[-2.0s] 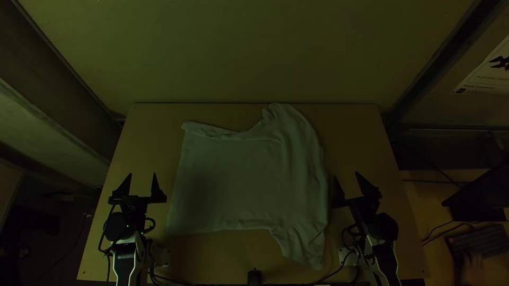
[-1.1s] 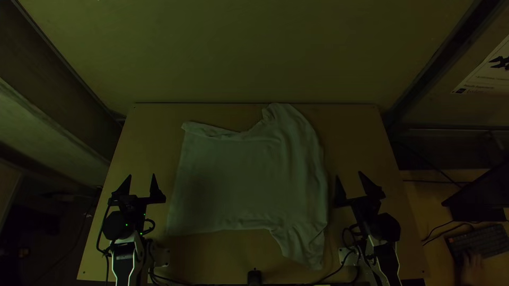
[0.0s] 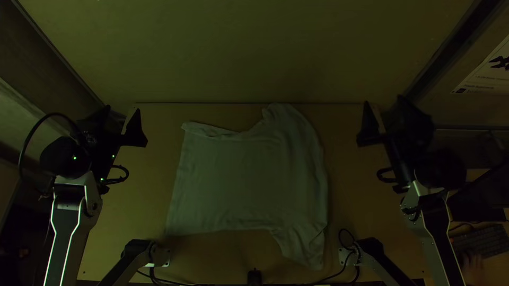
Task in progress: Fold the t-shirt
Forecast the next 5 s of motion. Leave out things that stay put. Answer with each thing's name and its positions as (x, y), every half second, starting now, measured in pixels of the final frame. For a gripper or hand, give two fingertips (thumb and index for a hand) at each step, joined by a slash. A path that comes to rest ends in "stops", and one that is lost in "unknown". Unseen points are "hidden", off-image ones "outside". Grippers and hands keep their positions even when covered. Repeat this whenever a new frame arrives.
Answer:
robot's left gripper: (112, 104)/(145, 108) (138, 90)/(166, 94) (154, 106)/(177, 107) (166, 120)/(186, 118) (169, 129)/(187, 127) (176, 128)/(194, 126) (177, 127)/(195, 124) (175, 123)/(193, 120) (175, 123)/(193, 120) (174, 122)/(193, 119) (171, 119)/(189, 114)
robot's right gripper: (360, 101)/(396, 95) (338, 81)/(368, 75) (322, 89)/(345, 87) (314, 97)/(334, 97) (310, 95)/(329, 97) (310, 96)/(329, 99) (309, 99)/(327, 102) (302, 110)/(319, 113) (298, 119)/(315, 122) (294, 120)/(310, 122) (302, 116)/(319, 119)

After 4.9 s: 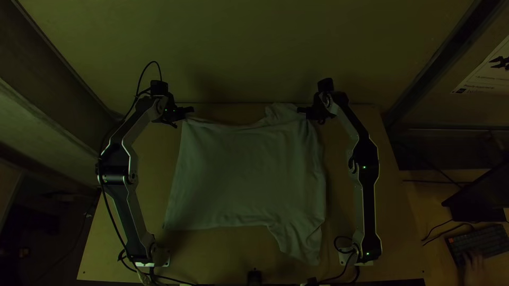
white t-shirt: (253, 178) (253, 176) (253, 180) (253, 185) (253, 188) stops
robot's left gripper: (173, 118)/(191, 114) (171, 122)/(189, 117) (168, 129)/(187, 125) (165, 142)/(184, 137) (162, 158)/(182, 154) (161, 164)/(181, 160) (159, 164)/(180, 162) (150, 185)/(173, 187) (148, 203)/(171, 207) (149, 218)/(171, 225) (150, 220)/(171, 228)
robot's right gripper: (299, 117)/(315, 119) (306, 114)/(323, 117) (307, 121)/(326, 123) (310, 133)/(329, 135) (310, 155)/(330, 155) (309, 166)/(329, 166) (312, 160)/(333, 160) (314, 181)/(336, 177) (322, 207)/(344, 203) (322, 222)/(344, 216) (321, 223)/(343, 217)

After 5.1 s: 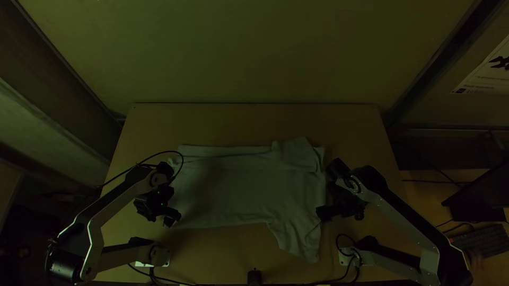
white t-shirt: (253, 191) (253, 191) (253, 191) (253, 191) (253, 191) (253, 191) (253, 191) (253, 191) (253, 189) (254, 187) (252, 176)
hand on the left: (484, 265)/(480, 254) (484, 265)/(480, 254) (484, 265)/(480, 253) (486, 264)/(479, 252) (486, 261)/(479, 250) (486, 258)/(479, 246) stops
hand on the right: outside outside outside (490, 259)/(485, 249) (492, 258)/(487, 247) (497, 255)/(492, 244) (499, 254)/(496, 242) (498, 254)/(495, 242) (496, 254)/(493, 242) (495, 255)/(488, 241) (495, 258)/(490, 245)
robot's left gripper: (150, 220)/(171, 228) (152, 220)/(173, 228) (155, 220)/(175, 229) (155, 217)/(175, 226) (154, 216)/(174, 223) (153, 216)/(174, 222) (152, 216)/(173, 222) (162, 218)/(162, 218) (161, 217)/(161, 217) (161, 203)/(161, 203) (163, 176)/(163, 176)
robot's right gripper: (321, 223)/(343, 217) (321, 225)/(343, 219) (321, 231)/(343, 225) (313, 231)/(334, 225) (311, 235)/(332, 228) (309, 237)/(329, 230) (309, 239)/(329, 230) (308, 235)/(328, 227) (305, 228)/(325, 221) (316, 217)/(336, 213) (314, 193)/(335, 189)

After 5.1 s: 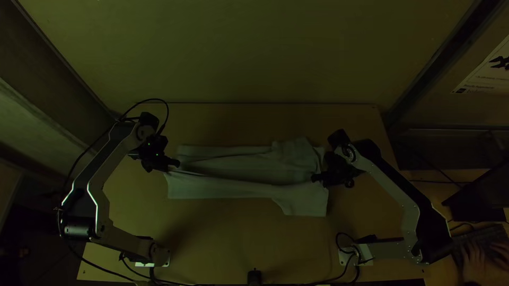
white t-shirt: (251, 174) (250, 168) (250, 165) (250, 164) (250, 164) (250, 164) (250, 164) (251, 164) (246, 165) (224, 166) (199, 167)
robot's left gripper: (164, 172)/(164, 172) (168, 153)/(168, 153) (162, 143)/(182, 146) (167, 139)/(184, 138) (161, 149)/(174, 143) (165, 163)/(176, 157) (174, 164)/(185, 158) (188, 162)/(201, 157) (186, 163)/(200, 160) (154, 165)/(171, 160) (126, 166)/(144, 161)
robot's right gripper: (313, 189)/(334, 185) (311, 168)/(331, 166) (310, 153)/(329, 152) (322, 135)/(341, 136) (332, 117)/(353, 120) (333, 104)/(355, 106) (334, 103)/(357, 106) (332, 103)/(355, 106) (327, 104)/(350, 107) (326, 108)/(349, 110) (327, 115)/(350, 117)

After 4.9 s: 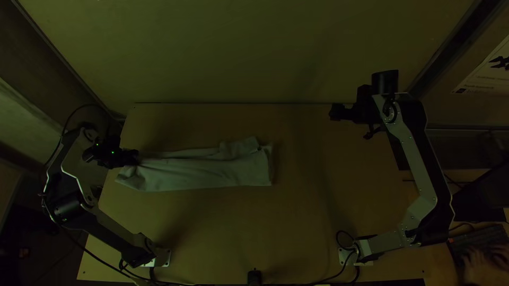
white t-shirt: (199, 167) (200, 166) (208, 163) (219, 163) (229, 164) (234, 164) stops
robot's left gripper: (127, 166)/(145, 162) (134, 157)/(154, 156) (153, 142)/(175, 145) (186, 141)/(207, 147) (218, 145)/(239, 152) (237, 150)/(257, 158) (260, 150)/(280, 154) (231, 123)/(251, 125) (148, 89)/(173, 87) (128, 119)/(155, 118) (121, 151)/(149, 149)
robot's right gripper: (327, 113)/(349, 116) (329, 117)/(352, 120) (332, 121)/(356, 124) (339, 125)/(363, 129) (342, 130)/(365, 135) (340, 133)/(363, 137) (345, 133)/(368, 138) (348, 120)/(373, 123) (364, 91)/(396, 90) (381, 114)/(417, 112) (372, 158)/(405, 156)

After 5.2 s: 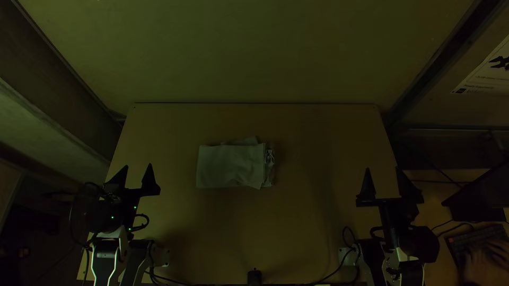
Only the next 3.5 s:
robot's left gripper: (128, 164)/(154, 163) (134, 179)/(159, 176) (129, 180)/(154, 176) stops
robot's right gripper: (365, 167)/(396, 165) (350, 173)/(376, 172) (344, 175)/(368, 175) stops

